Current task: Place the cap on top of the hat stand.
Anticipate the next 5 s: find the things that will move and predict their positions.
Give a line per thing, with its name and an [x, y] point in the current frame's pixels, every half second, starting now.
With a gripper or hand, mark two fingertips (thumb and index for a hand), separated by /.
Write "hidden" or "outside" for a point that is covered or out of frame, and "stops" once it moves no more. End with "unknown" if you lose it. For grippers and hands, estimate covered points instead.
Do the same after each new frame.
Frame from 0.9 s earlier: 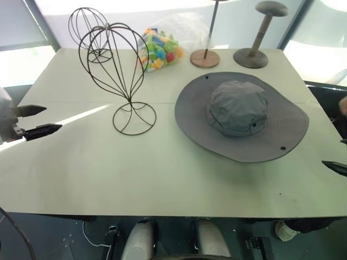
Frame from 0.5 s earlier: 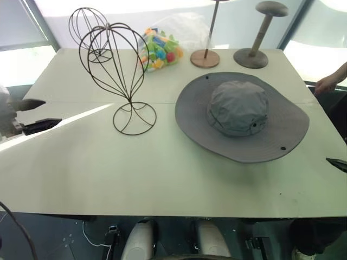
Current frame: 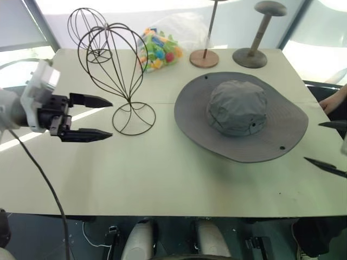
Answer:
grey wide-brimmed hat: [240, 115] [240, 115] [239, 112] [234, 97] [200, 50] [141, 15] [99, 23] [85, 43] [87, 59] [90, 71] [94, 76]
left gripper: [113, 105]/[113, 134] [133, 112]/[129, 141] [136, 109]/[132, 138] [130, 103]/[130, 132] [94, 94]/[102, 119] [28, 88]/[54, 109] outside outside outside outside [0, 79]/[23, 94]
right gripper: [318, 125]/[304, 158] [274, 142]/[267, 171] [258, 131]/[254, 156] [258, 112]/[256, 122] [242, 42]/[241, 45] outside outside [146, 47]/[147, 51] [148, 78]/[150, 81] [145, 85]/[147, 88] [147, 72]/[150, 93]
human hand: [319, 105]/[323, 115] [322, 106]/[325, 115] [316, 98]/[318, 106] [315, 98]/[317, 105] outside outside outside [307, 93]/[311, 101] stops

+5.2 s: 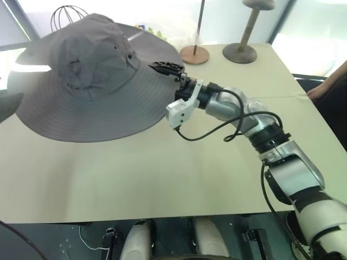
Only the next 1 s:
right gripper: [148, 66]/[152, 95] [187, 52]/[186, 83] [231, 35]/[225, 65]

